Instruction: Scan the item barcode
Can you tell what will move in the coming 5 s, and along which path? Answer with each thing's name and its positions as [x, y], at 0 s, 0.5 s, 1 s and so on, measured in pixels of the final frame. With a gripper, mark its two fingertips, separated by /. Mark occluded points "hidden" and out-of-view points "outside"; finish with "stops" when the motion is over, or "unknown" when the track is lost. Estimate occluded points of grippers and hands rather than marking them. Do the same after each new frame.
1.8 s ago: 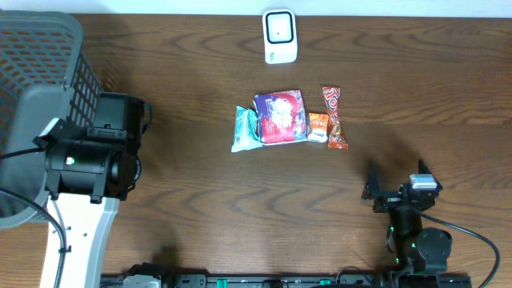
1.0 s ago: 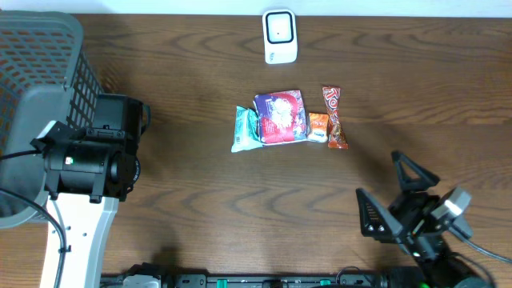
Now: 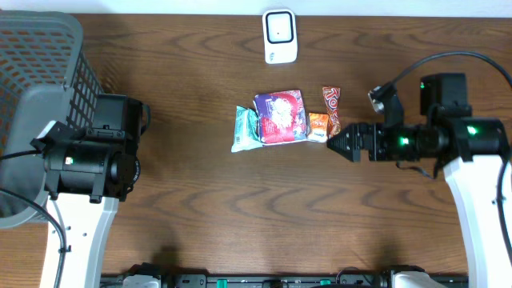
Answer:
red candy bar: [334, 118] [334, 118] [334, 118] [334, 114] [333, 95] [332, 77] [311, 51] [280, 29] [291, 33] [396, 53] [461, 85]
robot's right gripper: [328, 144]/[358, 144] [322, 121]/[351, 128] [333, 102]/[366, 110] [330, 103]/[357, 109] [332, 110]/[344, 111] [338, 104]/[338, 104] [317, 23]/[317, 23] [287, 2]/[287, 2] [294, 9]/[294, 9] [424, 26]/[424, 26] [469, 59]/[505, 76]

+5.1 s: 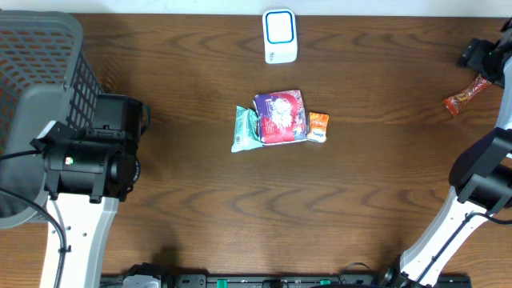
small orange packet: [318, 127] [318, 127] [318, 127] [336, 135] [344, 140] [344, 143] [338, 144] [328, 137] [324, 128] [327, 136] [330, 145]
robot's right gripper: [459, 61]/[493, 78] [365, 91]/[390, 106] [312, 130]/[331, 136] [330, 142]/[334, 143] [339, 137]/[363, 139] [336, 138]/[352, 137] [344, 142]/[346, 142] [311, 126]/[311, 126] [324, 131]/[328, 133] [354, 140]/[366, 147] [338, 131]/[354, 137]

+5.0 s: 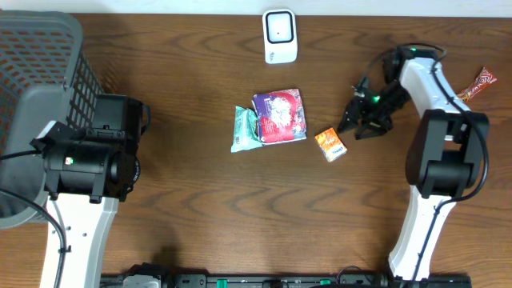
small orange packet: [330, 145] [330, 149] [325, 74] hidden hidden hidden [440, 86] [439, 78] stops
purple and red pouch: [280, 117] [280, 117] [280, 117] [280, 117] [280, 117] [280, 117] [280, 117] [280, 117] [281, 117] [304, 113] [305, 112]
robot's right gripper: [338, 131]/[354, 137] [330, 149]/[330, 149] [323, 58]/[323, 58] [289, 14]/[289, 14] [305, 24]/[306, 24] [443, 54]/[448, 54] [414, 75]/[453, 83] [326, 91]/[355, 102] [285, 120]/[308, 120] [314, 123]/[314, 123] [345, 107]/[345, 107]

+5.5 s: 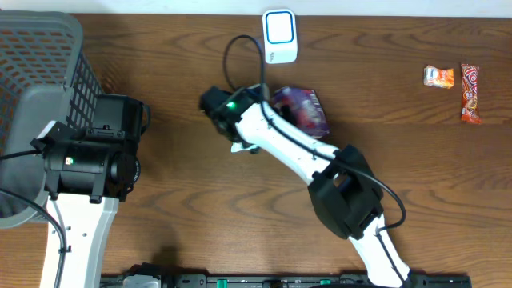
purple and red pouch: [300, 113] [291, 120] [287, 123] [287, 123] [287, 123] [288, 122] [299, 114] [309, 97] [315, 113] [336, 118] [332, 120]
robot's right gripper: [259, 132]/[293, 121] [269, 103]/[307, 95] [303, 129]/[328, 132] [293, 105]/[326, 100] [260, 130]/[288, 118] [269, 140]/[289, 126] [294, 129]/[294, 129] [303, 102]/[303, 102] [315, 119]/[315, 119] [350, 122]/[366, 130] [347, 121]/[374, 132]

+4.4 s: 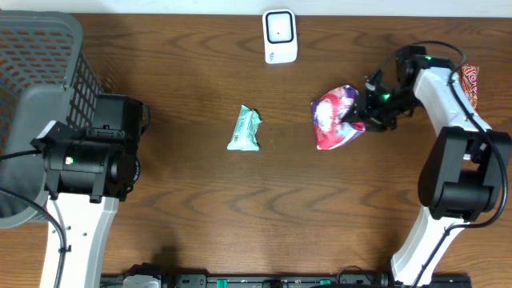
purple and red pouch: [337, 118] [333, 120] [319, 111] [302, 79] [288, 33] [340, 39] [421, 73] [453, 102] [456, 112] stops
robot's right gripper: [346, 122]/[357, 128] [348, 122]/[376, 133] [331, 124]/[343, 130] [310, 82]/[310, 82] [293, 30]/[293, 30] [333, 41]/[333, 41] [451, 91]/[451, 91] [452, 88]/[474, 106] [347, 84]/[371, 98] [260, 114]/[284, 117] [240, 126]/[261, 134]

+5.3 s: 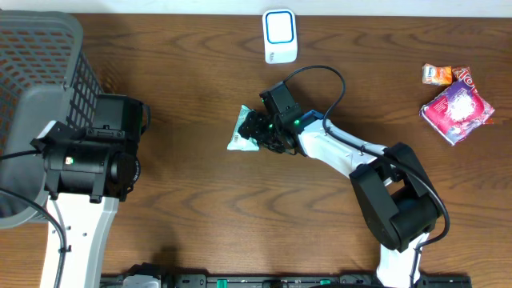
teal packet: [245, 129] [243, 130] [267, 134] [310, 131] [313, 134] [313, 140] [314, 142] [314, 142] [342, 134] [329, 138] [316, 142]
robot's right gripper: [240, 130]/[261, 140] [241, 133]/[251, 138] [269, 138]/[269, 139] [331, 125]/[331, 125] [296, 138]/[313, 135] [284, 127]/[304, 124] [309, 130]/[345, 130] [308, 136]/[328, 140] [342, 128]/[342, 128] [342, 132]/[343, 132] [295, 142]/[312, 137]

